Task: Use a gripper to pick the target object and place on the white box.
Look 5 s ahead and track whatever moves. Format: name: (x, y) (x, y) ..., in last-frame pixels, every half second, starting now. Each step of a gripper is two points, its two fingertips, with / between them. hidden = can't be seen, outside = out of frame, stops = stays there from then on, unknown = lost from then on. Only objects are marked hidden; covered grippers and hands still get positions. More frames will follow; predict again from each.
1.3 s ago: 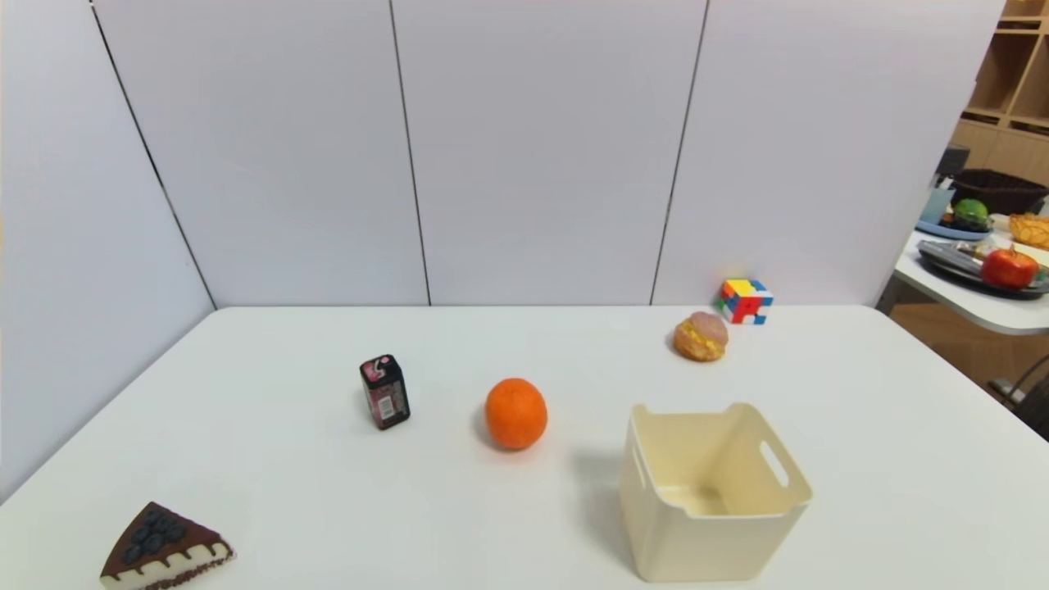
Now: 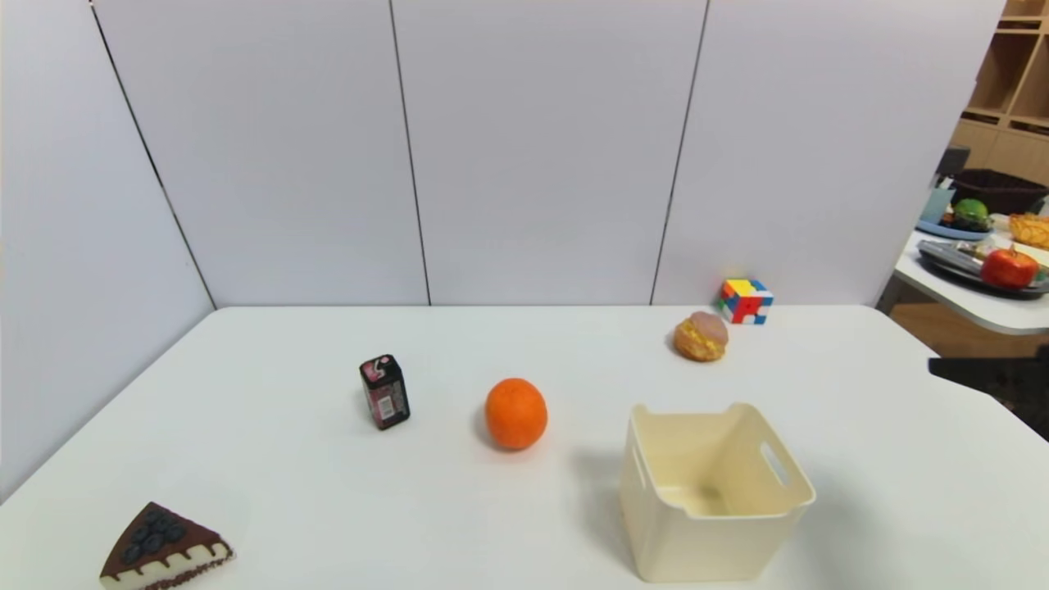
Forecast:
ham and cheese bun: (700, 336) (700, 336) (700, 336) (700, 336) (704, 333) (708, 331) (715, 322) (721, 309) (720, 332) (732, 386) (739, 430)
robot's right gripper: (935, 383)/(1039, 373) (771, 320)/(851, 313) (697, 338)/(761, 329) (681, 338)/(740, 331) (685, 343)/(734, 338) (699, 342)/(722, 339) (706, 331)/(730, 328) (705, 315)/(731, 309) (709, 337)/(735, 325) (734, 401)/(759, 382) (731, 457)/(753, 435)

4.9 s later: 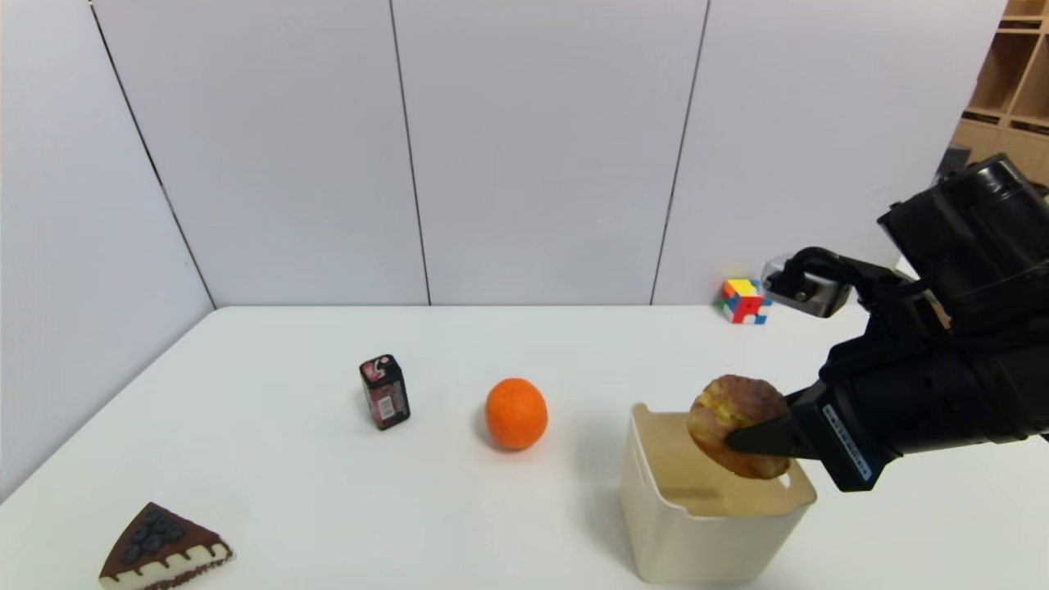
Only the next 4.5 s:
ham and cheese bun: (741, 426) (734, 441) (729, 453) (717, 480) (704, 498) stops
robot's right gripper: (734, 448)/(757, 426) (724, 469)/(745, 445) (715, 487)/(753, 443) (698, 465)/(748, 412) (694, 408)/(751, 357) (856, 359)/(931, 318) (1034, 434)/outside outside outside outside

